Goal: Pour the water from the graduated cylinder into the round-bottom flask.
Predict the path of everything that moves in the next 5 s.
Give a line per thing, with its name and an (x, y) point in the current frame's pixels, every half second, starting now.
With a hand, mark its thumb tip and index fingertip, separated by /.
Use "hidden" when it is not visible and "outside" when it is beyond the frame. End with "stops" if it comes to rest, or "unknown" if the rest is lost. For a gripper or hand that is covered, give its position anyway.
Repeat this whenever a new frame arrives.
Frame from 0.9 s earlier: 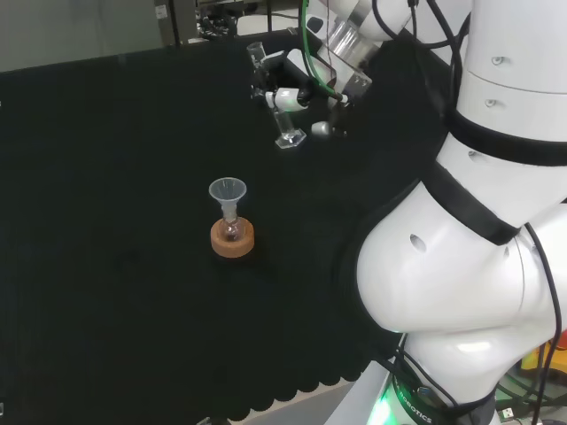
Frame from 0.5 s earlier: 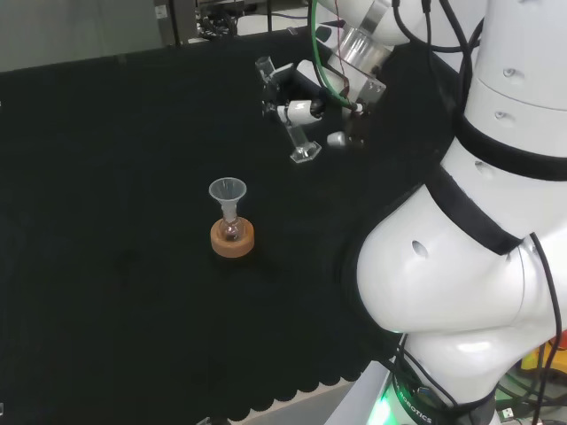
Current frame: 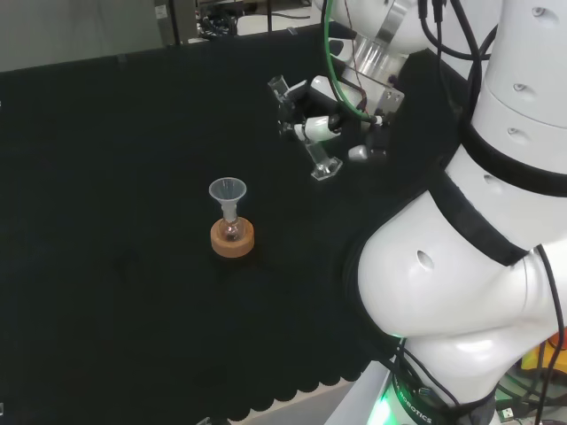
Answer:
clear graduated cylinder: (301, 127) (318, 152) (310, 160) (304, 169) (307, 183) (303, 184) (299, 183) (294, 181) (291, 179) (291, 177) (296, 173)
black and white robot hand: (297, 132)/(284, 112) (315, 158)/(299, 143) (307, 167)/(288, 154) (301, 175)/(281, 166) (304, 189)/(283, 182) (300, 190)/(280, 183) (295, 189)/(275, 184) (290, 188)/(269, 184) (286, 188)/(265, 184) (286, 186)/(266, 183) (290, 182)/(270, 180)

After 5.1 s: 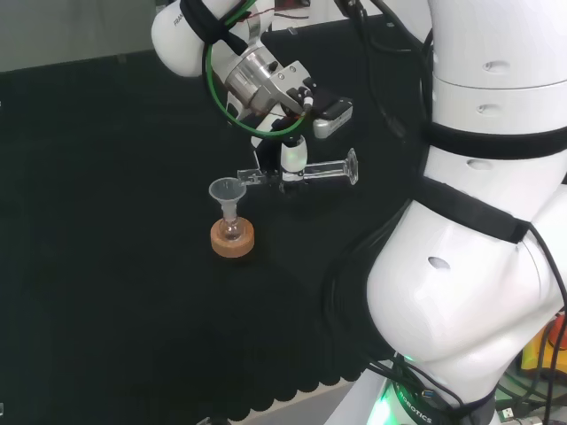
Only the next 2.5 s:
black and white robot hand: (291, 182)/(271, 180) (285, 183)/(266, 181) (291, 178)/(271, 177) (280, 179)/(261, 177) (281, 177)/(261, 175) (285, 174)/(265, 172)

